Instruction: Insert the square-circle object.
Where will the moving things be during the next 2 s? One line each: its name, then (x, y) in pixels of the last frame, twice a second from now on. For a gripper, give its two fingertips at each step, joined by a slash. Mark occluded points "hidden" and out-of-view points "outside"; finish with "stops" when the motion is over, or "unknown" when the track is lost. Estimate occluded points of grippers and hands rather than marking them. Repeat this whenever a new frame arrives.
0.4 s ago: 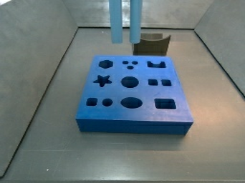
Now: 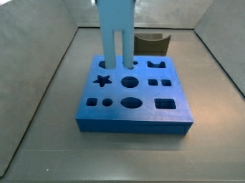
light blue square-circle peg: (117, 25) (106, 52) (95, 67) (90, 80) (90, 89)
gripper: (128, 0)/(103, 2) (115, 38)/(92, 39) (102, 52)/(79, 54) (99, 65)/(77, 66) (100, 75)/(79, 75)

